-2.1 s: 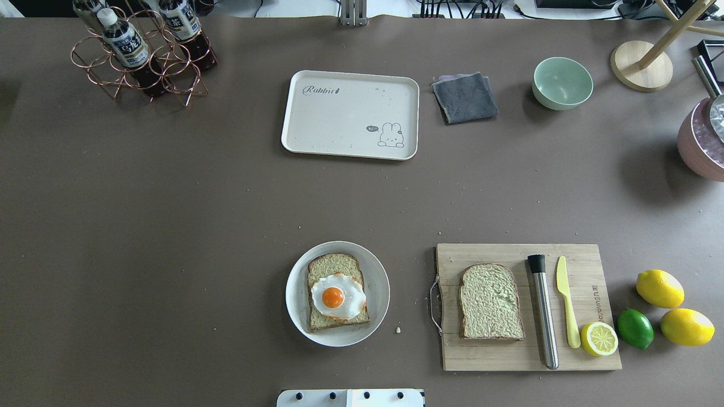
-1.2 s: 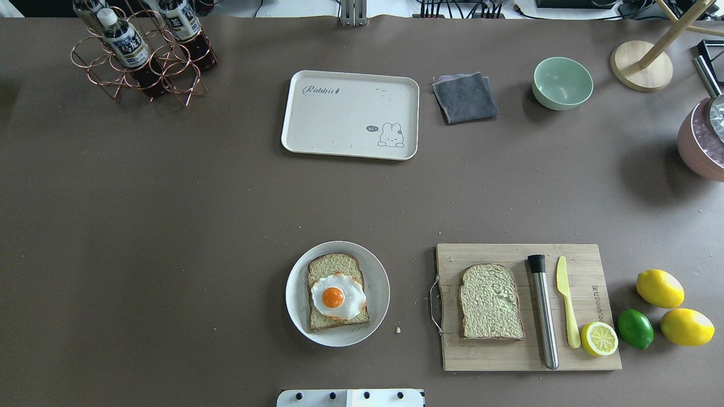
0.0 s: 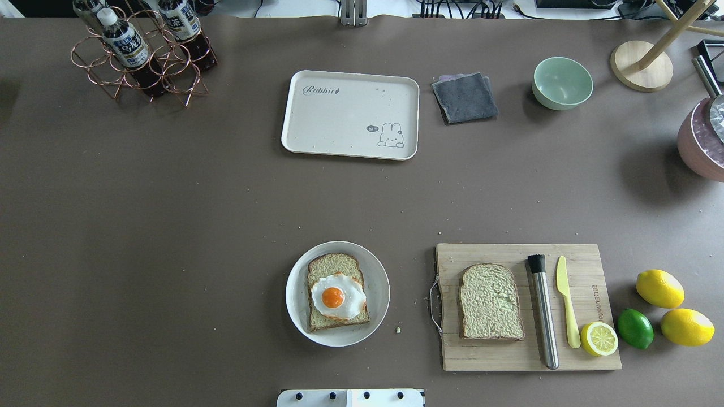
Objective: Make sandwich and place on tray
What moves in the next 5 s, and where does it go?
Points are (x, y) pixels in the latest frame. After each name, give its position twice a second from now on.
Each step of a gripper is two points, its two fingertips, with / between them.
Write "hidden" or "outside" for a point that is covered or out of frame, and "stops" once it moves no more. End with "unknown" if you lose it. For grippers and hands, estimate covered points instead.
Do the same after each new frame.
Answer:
robot's left gripper: outside outside outside outside outside outside outside outside outside (62, 88)/(103, 84) (121, 120)/(161, 111)
robot's right gripper: outside outside outside outside outside outside outside outside outside (665, 110)/(706, 107) (570, 135)/(609, 141)

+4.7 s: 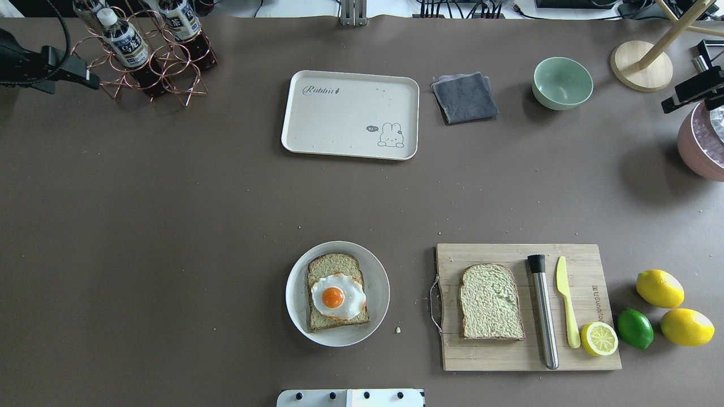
plain bread slice: (491, 303) (491, 303) (491, 303) (491, 303) (491, 303) (491, 303) (491, 303) (491, 303) (484, 302) (473, 299) (460, 294)
robot's left gripper: (92, 103)/(133, 95) (132, 126)/(172, 117) stops
robot's right gripper: (618, 116)/(657, 117) (533, 159)/(572, 165) (481, 216)/(521, 221) (474, 266)/(513, 268) (480, 285)/(512, 286) (487, 292)/(519, 292) (490, 293)/(523, 293) (492, 293)/(518, 294) (493, 293)/(517, 293) (496, 291)/(499, 291) (481, 285)/(484, 286)

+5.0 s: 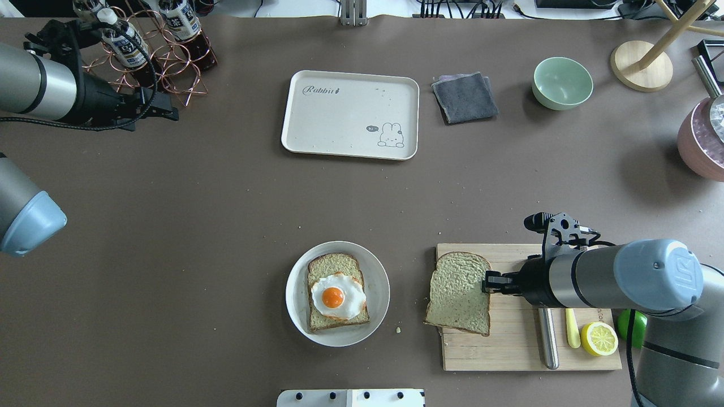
plain bread slice: (459, 294) (409, 289) (358, 285) (332, 288) (327, 293) stops
robot's left gripper: (135, 123)/(175, 114) (134, 124)/(174, 115) (134, 124)/(174, 115) (132, 125)/(172, 116) (132, 126)/(173, 117) (139, 129)/(179, 120) (176, 149)/(215, 141) (233, 204)/(271, 196) (263, 243)/(291, 238) (274, 268)/(296, 265) (279, 278)/(298, 275)
robot's right gripper: (478, 285)/(481, 285) (413, 275)/(416, 276) (364, 275)/(366, 276) (352, 280)/(355, 280) (354, 284)/(356, 285) (348, 272)/(377, 276) (368, 237)/(405, 245) (411, 191)/(446, 204) (431, 175)/(465, 190) (435, 167)/(469, 182) (436, 164)/(470, 180)

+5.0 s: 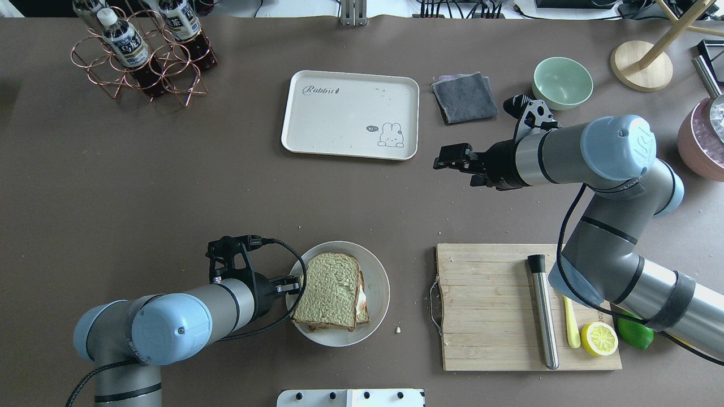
plain bread slice: (327, 293) (329, 293) (331, 292) (333, 290) (323, 233) (327, 178) (339, 121) (348, 99) (352, 107) stops
round white plate: (337, 294) (337, 294) (339, 294) (340, 292) (333, 238) (336, 183) (344, 125) (351, 104) (355, 111) stops
brown-crusted bread slice: (337, 293) (337, 293) (339, 293) (340, 291) (333, 239) (336, 186) (344, 128) (351, 106) (355, 114) stops
fried egg: (338, 296) (338, 296) (340, 296) (341, 295) (335, 240) (339, 185) (346, 127) (353, 105) (358, 113) stops
robot's left gripper: (279, 278)/(297, 276) (282, 285)/(297, 283) (291, 290)/(292, 290) (289, 282)/(290, 281) (281, 237)/(282, 236) (294, 168)/(295, 167) (301, 126)/(302, 125) (314, 122)/(315, 122) (317, 130)/(319, 129) (293, 130)/(312, 118) (275, 132)/(297, 118)

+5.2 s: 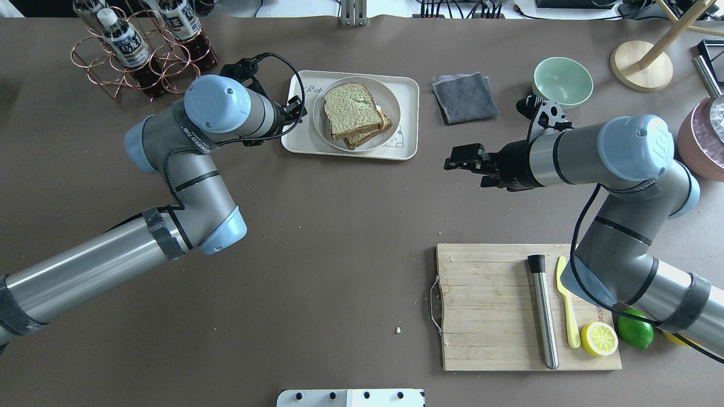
robot's left gripper: (254, 135)/(282, 119) (165, 135)/(208, 124) (58, 114)/(107, 112) outside outside outside outside outside outside outside outside
robot's right gripper: (447, 165)/(481, 181) (481, 153)/(515, 169) (564, 135)/(606, 139) (710, 131)/outside outside outside outside outside outside outside outside

